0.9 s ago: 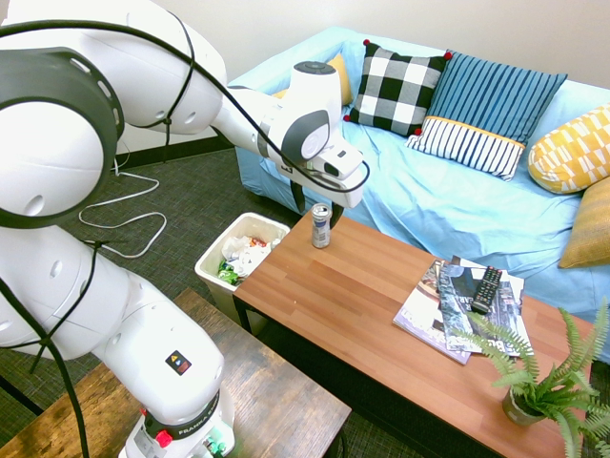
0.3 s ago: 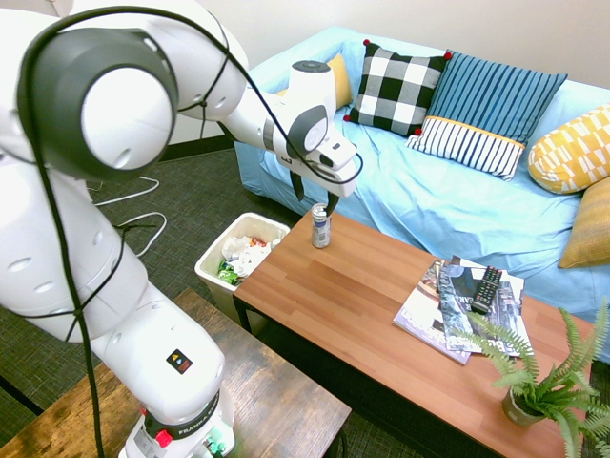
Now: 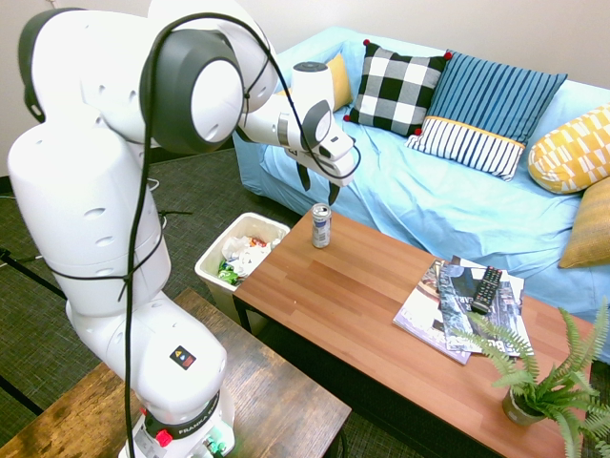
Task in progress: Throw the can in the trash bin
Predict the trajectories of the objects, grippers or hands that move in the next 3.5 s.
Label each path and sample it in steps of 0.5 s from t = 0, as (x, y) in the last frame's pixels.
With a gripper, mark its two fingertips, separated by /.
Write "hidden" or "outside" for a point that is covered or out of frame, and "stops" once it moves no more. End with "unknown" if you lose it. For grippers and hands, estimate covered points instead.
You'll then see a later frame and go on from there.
silver drink can: (321, 226) (321, 226) (321, 226) (321, 226) (319, 222) (291, 204) (232, 214) (236, 220)
gripper: (331, 201)/(309, 188) (328, 209)/(310, 197) (333, 221)/(315, 209) (331, 223)/(313, 211) (328, 223)/(315, 214) (296, 199)/(285, 194) (236, 207)/(225, 203) (238, 215)/(228, 212)

